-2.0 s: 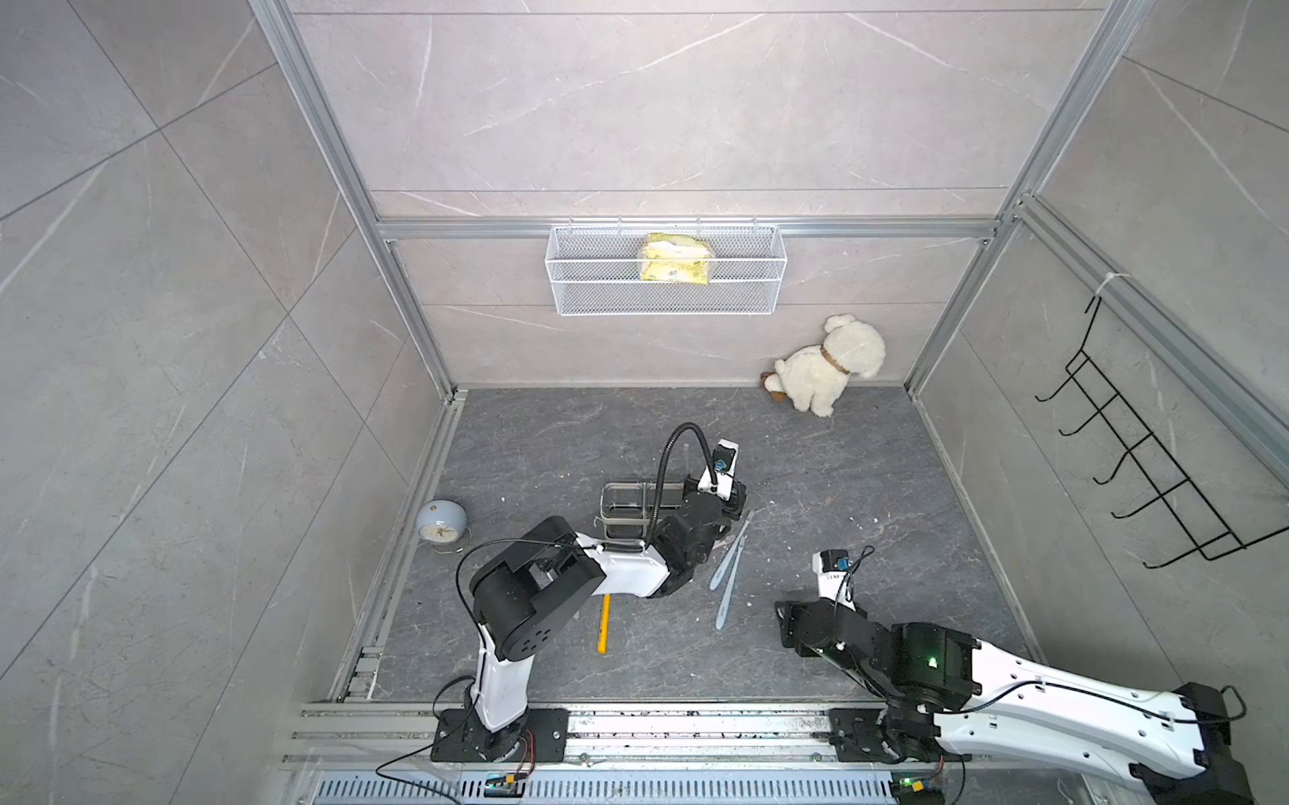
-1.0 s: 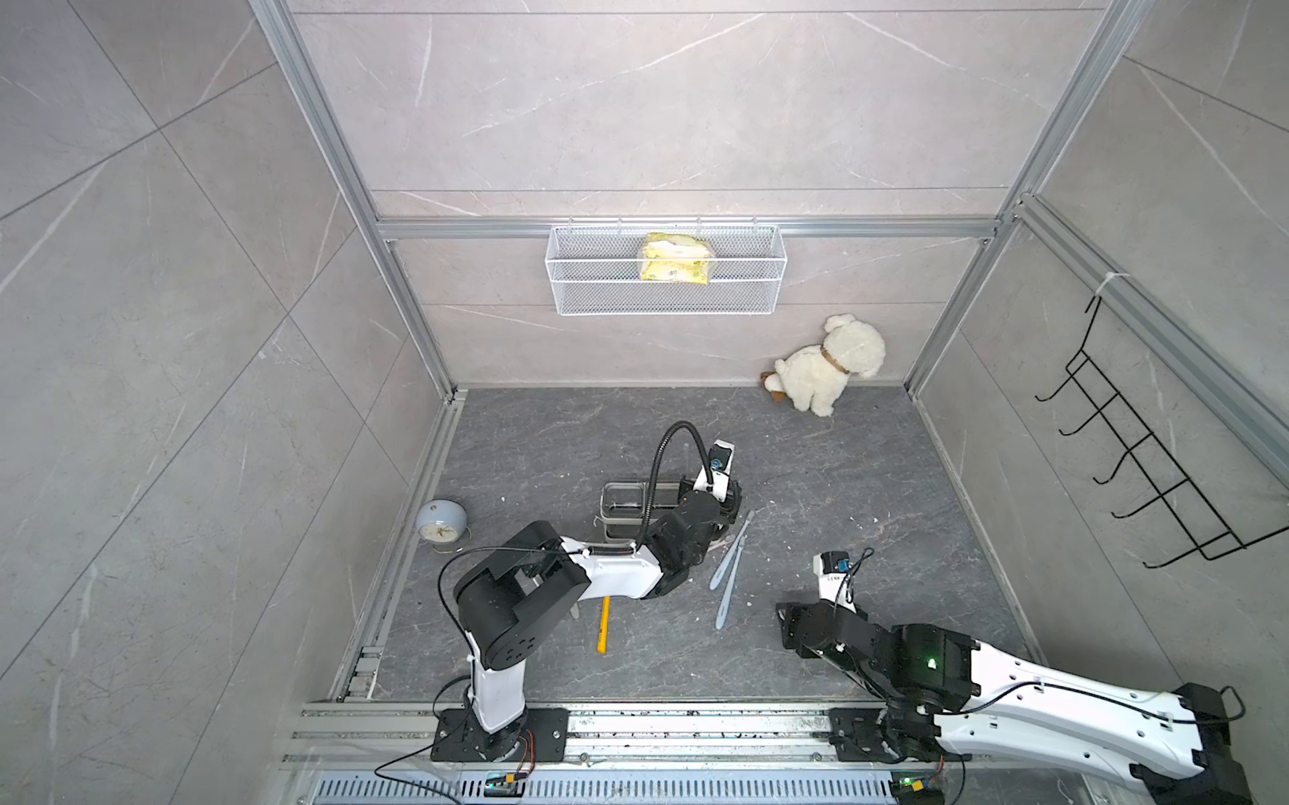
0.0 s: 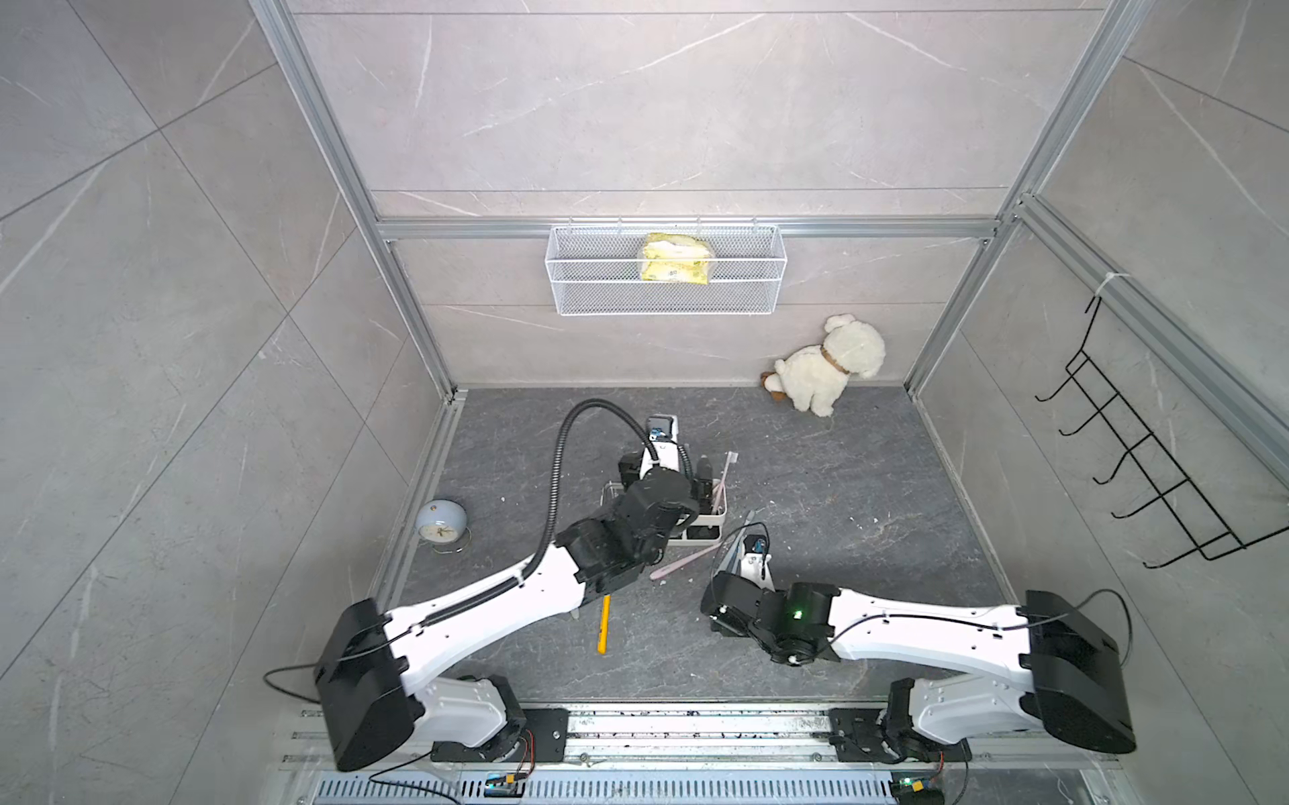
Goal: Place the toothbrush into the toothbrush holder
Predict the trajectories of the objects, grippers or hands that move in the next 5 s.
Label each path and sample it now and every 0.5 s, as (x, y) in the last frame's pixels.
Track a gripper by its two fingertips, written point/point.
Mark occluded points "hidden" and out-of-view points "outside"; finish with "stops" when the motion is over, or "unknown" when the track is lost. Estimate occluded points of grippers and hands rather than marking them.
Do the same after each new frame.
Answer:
light blue toothbrush: (729, 584) (753, 590) (779, 598) (786, 599) (783, 602) (778, 602) (771, 602) (771, 590) (766, 582) (756, 581) (751, 575)
robot's left gripper: (652, 450)/(704, 455) (608, 489)/(660, 493) (602, 492)/(652, 493) (622, 498)/(669, 499) (628, 499)/(672, 500) (665, 507)/(703, 507) (674, 506)/(713, 505) (665, 508)/(705, 507) (695, 514)/(743, 510) (730, 526)/(762, 521) (749, 521)/(752, 520)
robot's right gripper: (714, 600)/(757, 600) (709, 596)/(742, 601) (775, 602)/(786, 606) (775, 620)/(803, 625) (779, 617)/(784, 617) (779, 618)/(788, 619) (765, 630)/(795, 631) (776, 630)/(780, 630) (770, 618)/(773, 618) (757, 617)/(760, 616) (756, 620)/(759, 620)

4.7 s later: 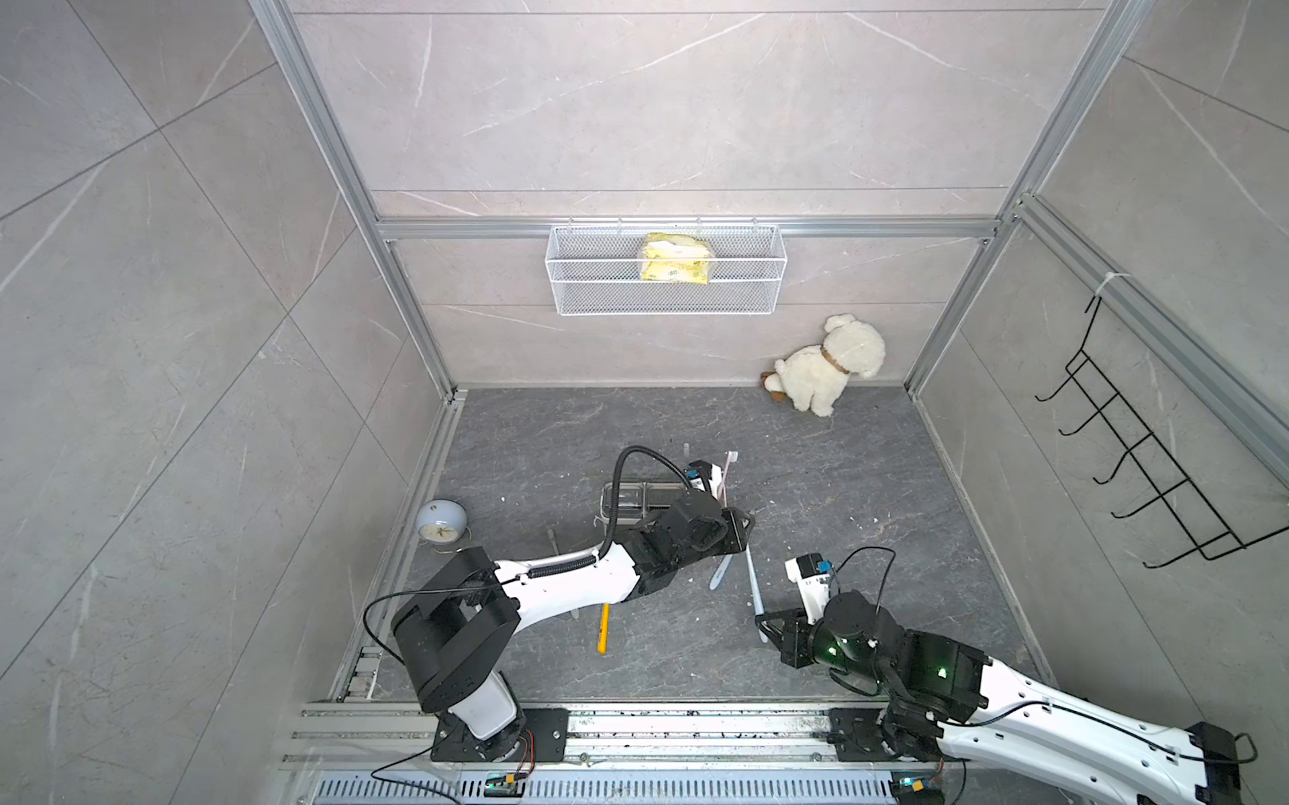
light blue toothbrush: (753, 580) (747, 566) (711, 481) (715, 485) hidden hidden hidden hidden (713, 477) stops
robot's left gripper: (743, 522)/(753, 520) (746, 521)/(750, 521) (713, 413)/(717, 414) (728, 416)/(732, 417) (730, 433)/(734, 434) (721, 441)/(725, 442) (714, 447)/(722, 449) (699, 442)/(738, 451) (664, 436)/(711, 442) (609, 502)/(654, 508) (625, 513)/(668, 519)
robot's right gripper: (757, 620)/(759, 619) (748, 622)/(773, 616) (773, 624)/(800, 622) (758, 639)/(789, 636) (748, 635)/(779, 631) (748, 631)/(779, 627) (746, 631)/(778, 627) (739, 610)/(779, 609) (702, 563)/(746, 568) (708, 559)/(731, 561) (755, 595)/(767, 596)

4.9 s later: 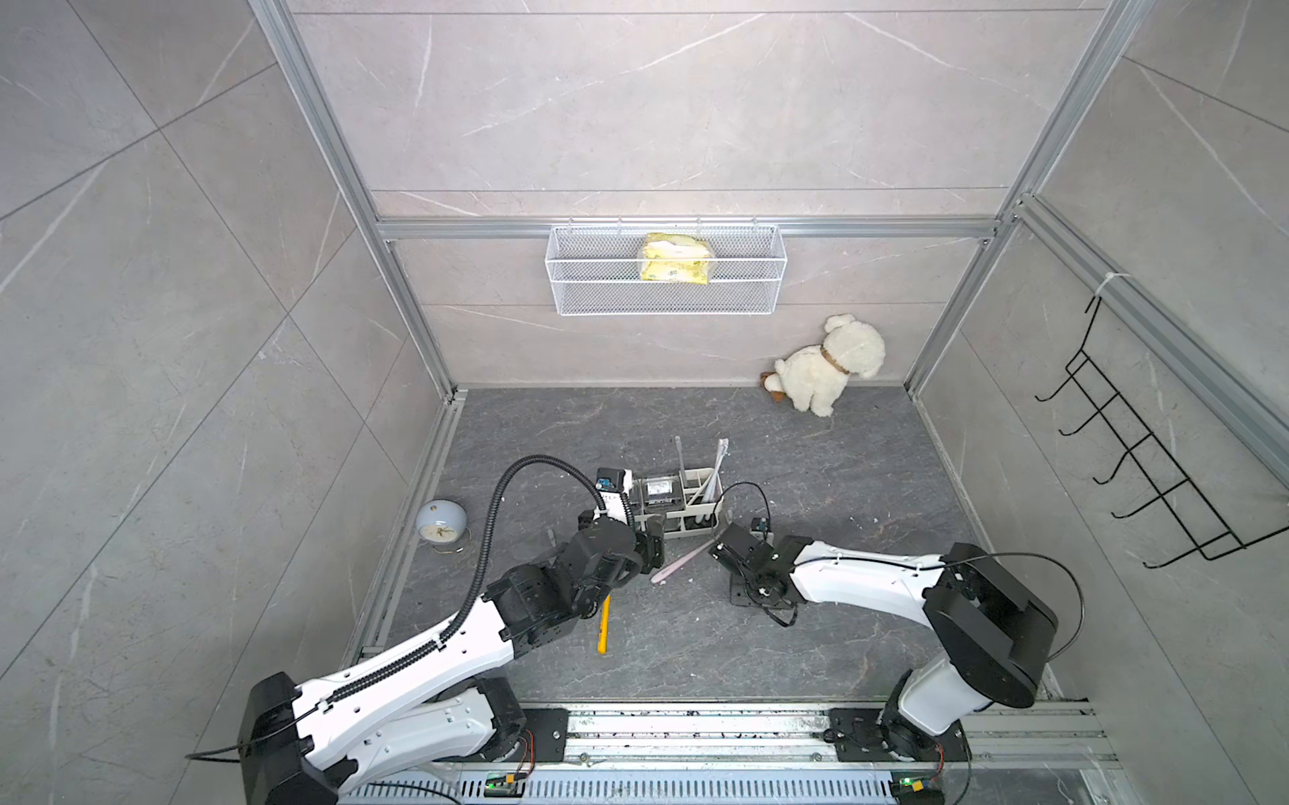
light blue toothbrush: hidden (743, 553) (747, 557) (769, 578) (755, 591) (717, 600) (701, 603) (691, 605) (682, 602) (685, 601) (735, 615)
robot's left gripper: (620, 510)/(664, 516) (642, 509)/(685, 515) (655, 507)/(697, 513) (657, 507)/(698, 512) (688, 510)/(737, 508) (744, 519)/(768, 513) (742, 518)/(760, 516) (669, 552)/(692, 555) (640, 549)/(664, 552) (618, 558)/(641, 560) (628, 551)/(652, 553)
robot's right gripper: (744, 590)/(763, 590) (755, 609)/(791, 607) (739, 567)/(772, 560) (765, 593)/(771, 592) (774, 601)/(780, 601) (768, 606)/(772, 605) (753, 615)/(775, 613) (695, 635)/(724, 631) (683, 586)/(718, 586) (670, 606)/(701, 604) (736, 623)/(742, 623)

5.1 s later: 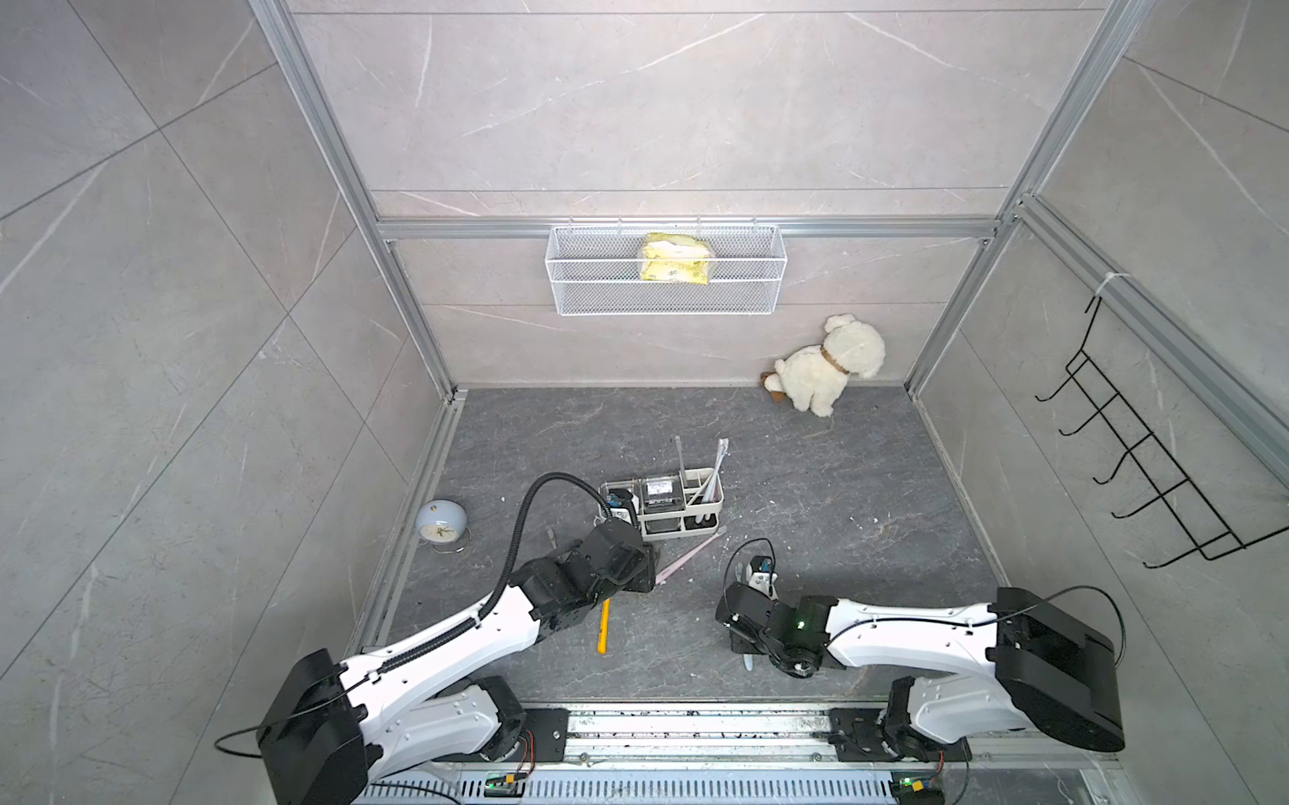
light blue toothbrush: (745, 618) (749, 614) (742, 610) (738, 610) (735, 578) (733, 535) hidden hidden hidden hidden hidden
robot's left gripper: (634, 552)/(657, 554) (673, 545)/(713, 543) (713, 552)/(745, 544) (736, 546)/(738, 545) (734, 538)/(737, 538) (723, 400)/(726, 401) (705, 399)/(708, 400) (695, 413)/(698, 414) (688, 425)/(691, 425) (688, 426)/(693, 427) (686, 427)/(704, 431)
robot's right gripper: (742, 626)/(747, 626) (748, 622)/(753, 622) (741, 618)/(746, 617) (740, 616)/(745, 615) (732, 612)/(759, 607) (751, 606)/(783, 600) (743, 610)/(777, 602) (735, 611)/(768, 603) stops

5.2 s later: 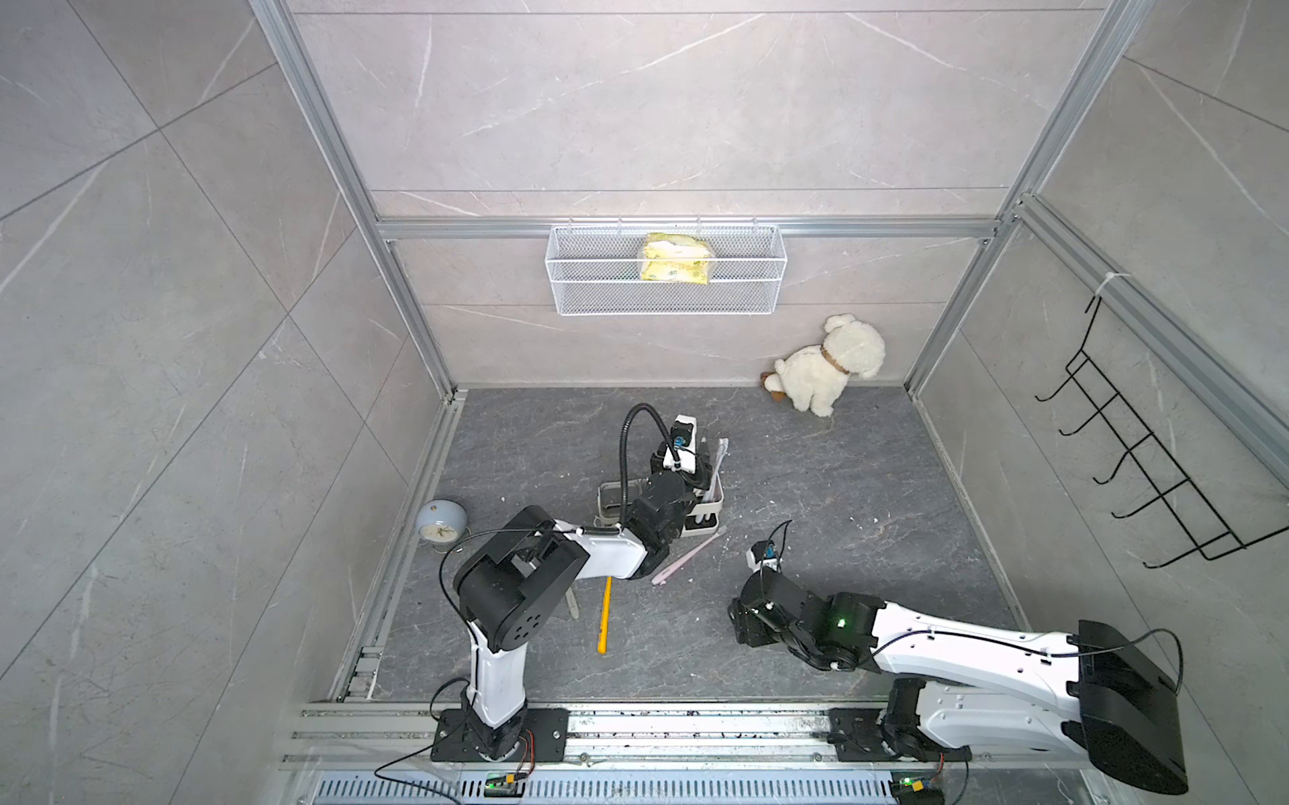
pink toothbrush: (689, 557) (689, 557) (689, 557) (689, 557) (689, 557) hidden (757, 592) (755, 592) (750, 592) hidden hidden
robot's left gripper: (684, 427)/(706, 432) (660, 413)/(702, 421) (605, 442)/(651, 449) (576, 459)/(623, 465) (578, 465)/(625, 471) (576, 467)/(622, 473) (582, 471)/(626, 474) (630, 486)/(672, 490) (655, 485)/(698, 490) stops
robot's right gripper: (729, 611)/(762, 604) (716, 595)/(757, 597) (664, 571)/(707, 583) (673, 565)/(715, 579) (672, 557)/(712, 575) (678, 560)/(715, 574) (750, 590)/(764, 595) (728, 602)/(764, 608) (747, 612)/(758, 612) (756, 629)/(788, 623) (751, 634)/(790, 625)

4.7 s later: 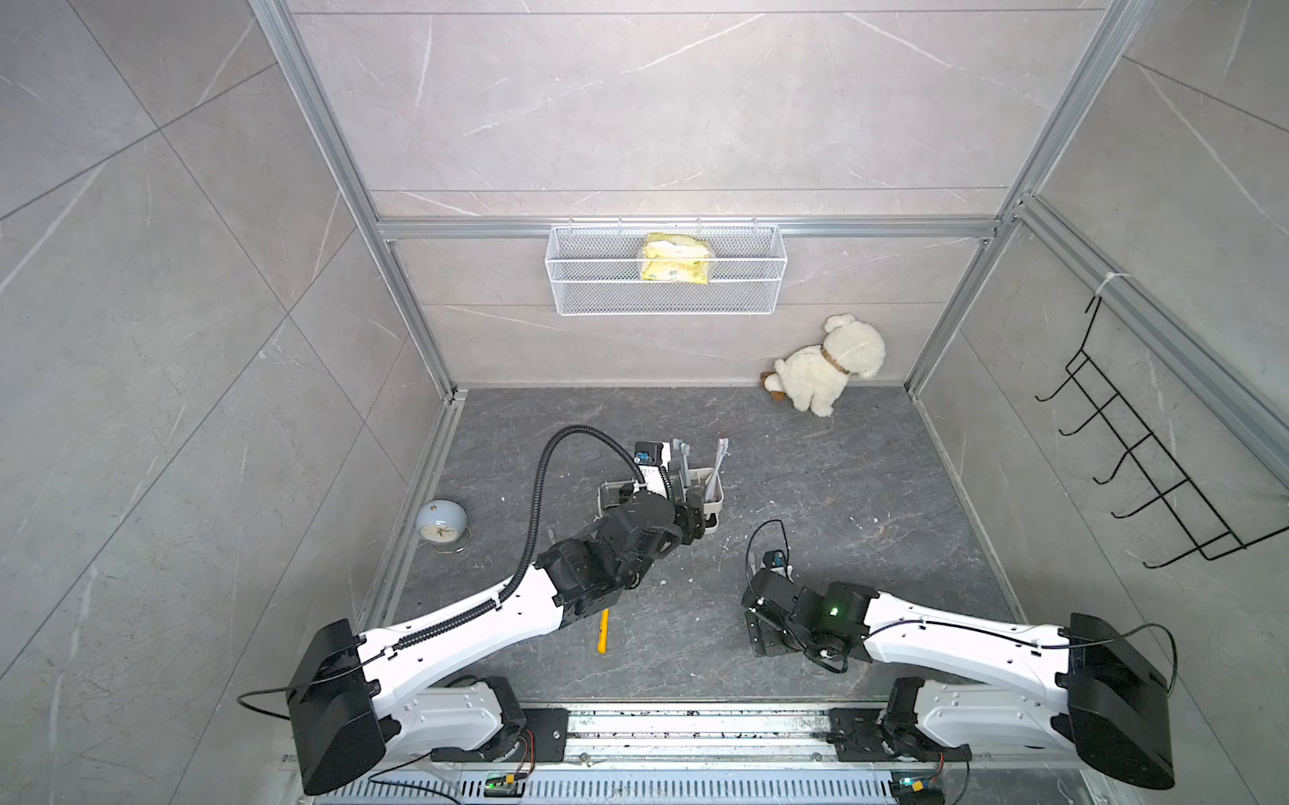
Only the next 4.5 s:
robot's left gripper: (660, 482)/(703, 487) (661, 483)/(704, 487) (653, 486)/(708, 490) (654, 487)/(709, 491) (654, 488)/(709, 491) (655, 489)/(710, 492) (687, 519)/(737, 519) (697, 528)/(745, 527) stops
robot's right gripper: (752, 630)/(795, 621) (754, 632)/(785, 626) (764, 629)/(772, 627) (755, 628)/(776, 624) (753, 638)/(784, 631) (760, 631)/(767, 630) (753, 631)/(765, 629) (748, 644)/(800, 633) (752, 647)/(793, 638) (754, 636)/(761, 635)

